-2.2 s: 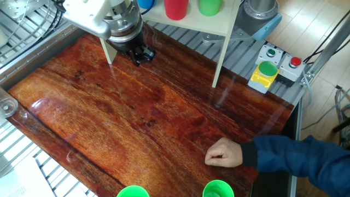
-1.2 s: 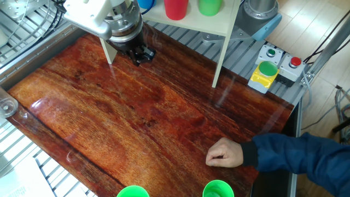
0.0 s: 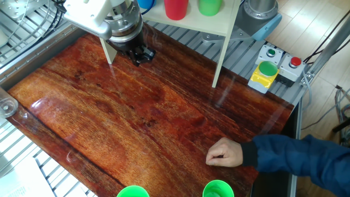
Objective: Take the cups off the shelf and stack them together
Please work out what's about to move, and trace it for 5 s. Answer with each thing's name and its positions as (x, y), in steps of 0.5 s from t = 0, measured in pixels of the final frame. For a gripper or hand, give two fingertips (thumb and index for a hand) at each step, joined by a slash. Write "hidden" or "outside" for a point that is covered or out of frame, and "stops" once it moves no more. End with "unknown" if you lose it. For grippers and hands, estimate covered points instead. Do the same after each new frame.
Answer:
gripper: (139, 62)/(138, 62) (139, 62)/(138, 62) (140, 64)/(139, 64) (144, 62)/(144, 62) (149, 50)/(149, 50) (156, 37)/(155, 37) (159, 31)/(158, 31) (161, 30)/(160, 30) (167, 34)/(166, 34) (184, 22)/(167, 23) outside

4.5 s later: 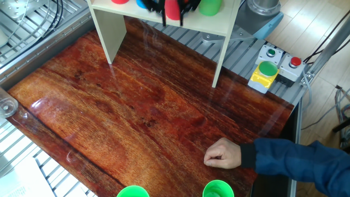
red outer cup: (176, 7) (176, 7) (176, 7) (176, 7) (176, 7) (176, 7) (177, 7) (181, 5) (171, 16) (152, 55) (140, 82)
green outer cup: (210, 5) (210, 5) (210, 5) (210, 5) (210, 5) (210, 5) (207, 6) (206, 5) (198, 16) (180, 56) (169, 84)
gripper: (184, 23)/(167, 23) outside outside outside outside outside outside outside outside (164, 39)/(164, 39) (158, 71)/(157, 70)

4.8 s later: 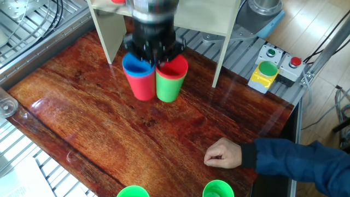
red outer cup: (141, 78) (139, 87) (137, 97) (138, 104) (141, 107) stops
blue inner cup: (140, 72) (138, 82) (136, 92) (137, 100) (140, 103) stops
green outer cup: (170, 80) (167, 89) (164, 98) (163, 105) (165, 107) stops
red inner cup: (171, 74) (168, 84) (165, 93) (164, 101) (165, 103) stops
hand on the right: (206, 163)/(205, 160) (206, 163)/(205, 160) (206, 163)/(205, 160) (206, 163)/(205, 160) (206, 163)/(205, 160) (206, 163)/(205, 160) (206, 163)/(205, 160) (206, 163)/(205, 160) (206, 161)/(204, 159) (212, 120)/(216, 108) (216, 72)/(234, 47)
gripper: (158, 66)/(157, 66) (160, 73)/(159, 73) (155, 84)/(154, 84) (152, 98)/(151, 98) (154, 102)/(154, 102) (158, 103)/(149, 103) (159, 102)/(148, 103) (161, 86)/(149, 87) (158, 57)/(146, 59) (156, 46)/(155, 46) (154, 56)/(153, 56)

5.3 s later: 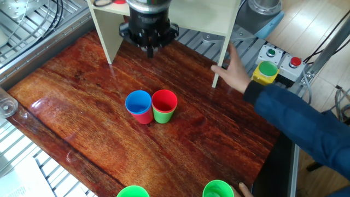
red cup: (119, 1) (119, 1) (114, 3) (109, 5) (108, 4) (108, 5) (107, 8) (107, 8) (117, 6) (130, 14) (133, 46)
blue cup: hidden (145, 2) (142, 5) (138, 5) (137, 5) (137, 6) (138, 7) (136, 8) (144, 7) (160, 16) (165, 46)
cream wooden shelf: (164, 23) (164, 23) (161, 27) (156, 27) (155, 25) (154, 26) (152, 29) stops
hand on the right: (212, 67)/(230, 43) (213, 70)/(227, 43) (215, 69)/(227, 47) (213, 64)/(223, 47) (213, 61)/(222, 45) (213, 60)/(222, 45) (212, 60)/(221, 48) (211, 64)/(220, 53) (218, 82)/(221, 64) (233, 124)/(228, 117) (235, 133)/(229, 130)
gripper: (155, 52)/(147, 52) (146, 22)/(132, 23) outside outside outside outside outside outside outside outside (152, 37)/(151, 38)

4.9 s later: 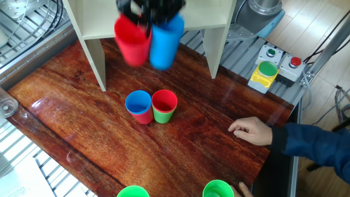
red cup: (133, 39) (132, 72) (137, 83) (140, 87) (141, 91) (139, 94) (138, 97) (136, 101) (135, 104) stops
blue cup: (166, 40) (163, 72) (165, 83) (167, 87) (167, 91) (165, 94) (163, 97) (163, 100) (162, 103) stops
hand on the right: (235, 132)/(229, 130) (234, 133)/(229, 131) (234, 133)/(229, 131) (234, 133)/(229, 131) (234, 133)/(229, 131) (234, 133)/(229, 131) (234, 133)/(229, 132) (234, 133)/(229, 132) (234, 133)/(229, 132) (229, 116)/(227, 112) (219, 87)/(223, 79)
hand on the left: (254, 196)/(241, 183) (254, 196)/(241, 183) (254, 196)/(241, 183) (254, 196)/(241, 183) (254, 196)/(241, 183) (254, 196)/(241, 183) (254, 196)/(241, 183) (254, 196)/(241, 183) (254, 196)/(241, 183) (254, 196)/(240, 180) (255, 196)/(239, 176)
gripper: (153, 31)/(152, 31) (149, 69)/(148, 69) (153, 80)/(152, 80) (155, 83)/(155, 83) (156, 87)/(155, 87) (155, 90)/(150, 91) (153, 93)/(150, 93) (161, 91)/(145, 94) (159, 90)/(149, 93) (160, 64)/(159, 64) (167, 36)/(167, 36)

